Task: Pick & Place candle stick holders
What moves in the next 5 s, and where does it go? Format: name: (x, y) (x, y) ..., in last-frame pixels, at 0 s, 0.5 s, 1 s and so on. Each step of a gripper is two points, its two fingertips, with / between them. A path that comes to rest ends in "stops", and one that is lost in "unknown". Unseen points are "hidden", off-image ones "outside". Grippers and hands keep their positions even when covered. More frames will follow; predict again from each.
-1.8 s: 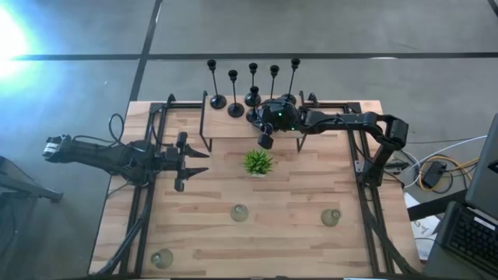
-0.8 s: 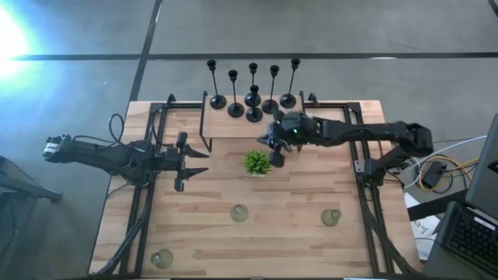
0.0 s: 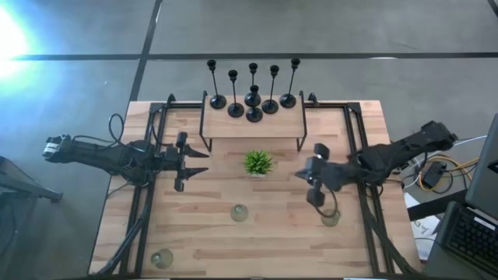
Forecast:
small glass vase: (331, 218) (331, 218) (331, 218) (331, 218) (331, 218) (329, 216) (321, 208) (314, 199) (312, 197) stops
robot's right gripper: (296, 175)/(296, 175) (318, 187)/(318, 187) (332, 191)/(332, 191) (357, 213)/(357, 213) (351, 238)/(351, 238) (333, 225)/(333, 225) (327, 210)/(327, 210) (318, 201)/(319, 199) (312, 199)/(318, 190) (307, 198)/(314, 189) (305, 195)/(312, 186)

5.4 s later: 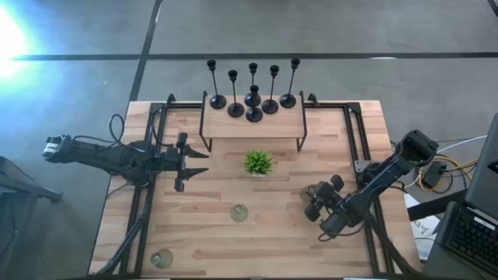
small glass vase: (310, 194) (302, 169) (290, 140) (285, 125) (285, 119) stops
robot's right gripper: (306, 191)/(310, 186) (296, 169)/(300, 165) (284, 138)/(288, 133) (281, 119)/(285, 114) (280, 115)/(283, 111) (281, 113)/(284, 109) (281, 113)/(284, 109) (281, 116)/(287, 109) (280, 116)/(286, 108) (281, 110)/(287, 102) (286, 135)/(287, 125)

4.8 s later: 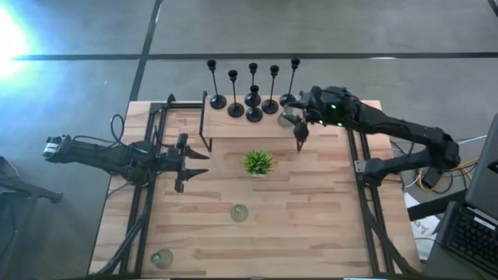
small glass vase: (240, 212) (240, 212) (240, 212) (238, 213) (237, 214) (236, 213) (237, 207) (246, 187) (252, 149) (253, 133) (258, 129)
robot's left gripper: (209, 158)/(208, 169) (208, 157)/(208, 169) (208, 157)/(208, 168) (208, 156)/(208, 168) (208, 155)/(208, 167) (197, 129)/(203, 137) stops
robot's right gripper: (283, 116)/(287, 106) (283, 174)/(283, 167) (270, 205)/(271, 199) (252, 216)/(254, 205) (236, 219)/(237, 208) (232, 216)/(233, 206) (231, 209)/(231, 204) (240, 188)/(241, 182) (249, 142)/(251, 136) (250, 131)/(253, 126) (254, 126)/(257, 122)

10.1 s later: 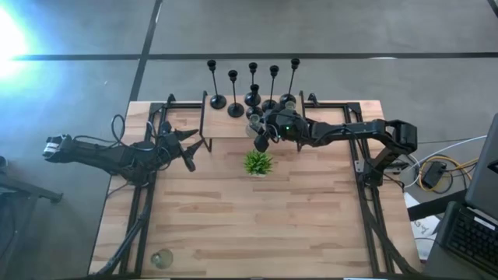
robot's right gripper: (250, 127)/(254, 121) (251, 127)/(255, 120) (251, 126)/(256, 119) (250, 126)/(256, 118) (254, 127)/(260, 118) (260, 128)/(265, 118) (265, 147)/(267, 135) (258, 163)/(259, 159) (257, 184)/(257, 184) (262, 207)/(262, 207) (273, 203)/(273, 203)

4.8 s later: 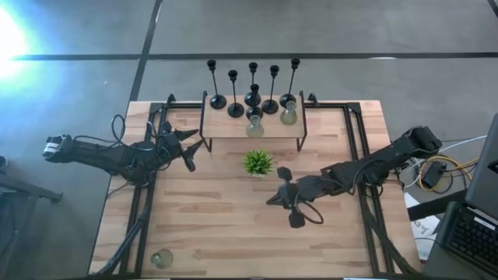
small glass vase: (162, 259) (162, 259) (162, 259) (162, 259) (162, 259) (162, 259) (163, 258) (167, 254) (171, 250) (195, 225) (210, 190)
robot's left gripper: (198, 130)/(204, 139) (200, 132)/(205, 140) (197, 144)/(200, 154) (186, 177)/(188, 186) (174, 210)/(172, 220) (158, 238)/(157, 247) (156, 248)/(155, 256) (155, 249)/(153, 258) (169, 245)/(168, 247) (193, 218)/(194, 219) (204, 182)/(204, 183)
robot's right gripper: (267, 204)/(267, 203) (282, 199)/(282, 199) (297, 190)/(297, 190) (299, 187)/(299, 186) (299, 181)/(299, 181) (301, 176)/(301, 176) (301, 175)/(301, 175) stops

